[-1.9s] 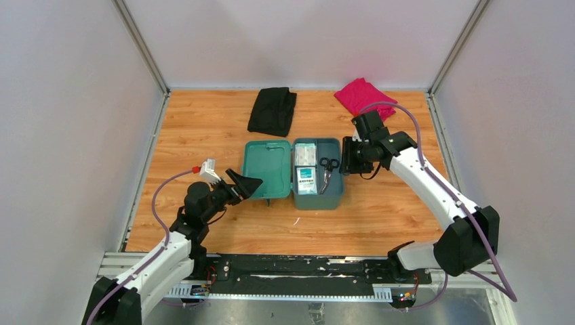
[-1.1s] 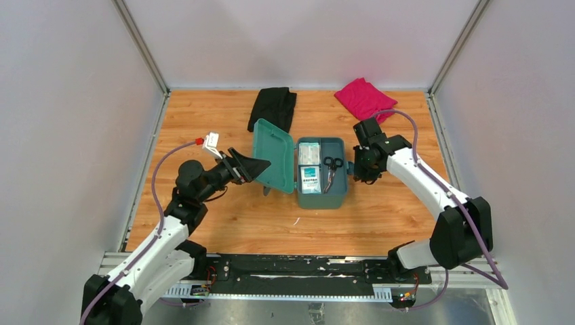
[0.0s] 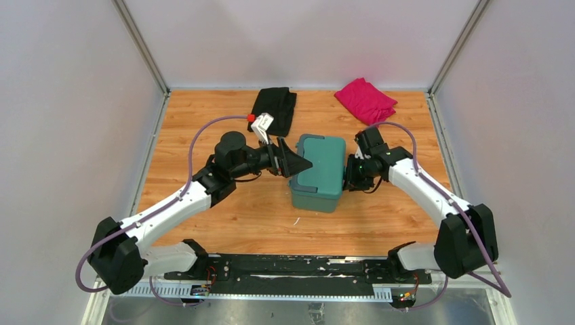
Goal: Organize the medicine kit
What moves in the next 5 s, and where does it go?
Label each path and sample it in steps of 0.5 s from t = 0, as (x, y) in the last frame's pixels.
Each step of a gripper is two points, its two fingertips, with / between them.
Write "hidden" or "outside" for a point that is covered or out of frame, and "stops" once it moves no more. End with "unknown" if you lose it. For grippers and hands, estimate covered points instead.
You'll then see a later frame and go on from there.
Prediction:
robot's left gripper: (299, 159)/(312, 164) (297, 150)/(317, 155) (304, 152)/(327, 164) (301, 153)/(323, 166) (302, 153)/(323, 165) stops
robot's right gripper: (344, 188)/(349, 189) (363, 179)/(373, 182) (368, 184)/(377, 189) (355, 177)/(360, 183) (349, 174)/(352, 180) (348, 171)/(351, 177) (348, 172)/(352, 177) (347, 170)/(353, 174) (344, 173)/(350, 178) (346, 169)/(353, 173) (344, 164)/(358, 174)

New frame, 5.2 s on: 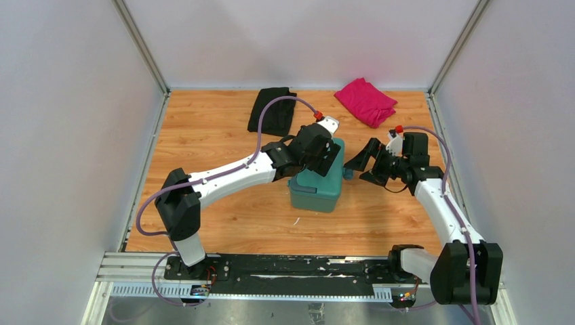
robot's left gripper: (307, 151)/(327, 163) (306, 152)/(326, 164) (306, 152)/(326, 164) (306, 152)/(326, 164) (306, 152)/(326, 164) (306, 153)/(326, 164) (295, 154)/(316, 166) stops
robot's right gripper: (345, 165)/(359, 176) (342, 164)/(354, 177) (340, 165)/(346, 174) (342, 166)/(347, 170) (341, 172)/(345, 174) (340, 169)/(349, 175) (335, 166)/(344, 175) (336, 169)/(342, 174) (334, 168)/(341, 172) (332, 168)/(341, 173) (329, 168)/(339, 174)

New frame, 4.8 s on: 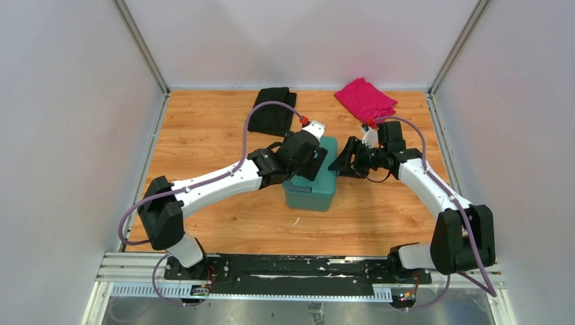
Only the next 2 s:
robot's left gripper: (294, 155)/(315, 166) (286, 144)/(311, 156) (217, 172)/(247, 172) (197, 189)/(226, 185) unknown
robot's right gripper: (329, 168)/(338, 174) (347, 160)/(366, 166) (388, 170)/(416, 177) (396, 180)/(425, 188) unknown

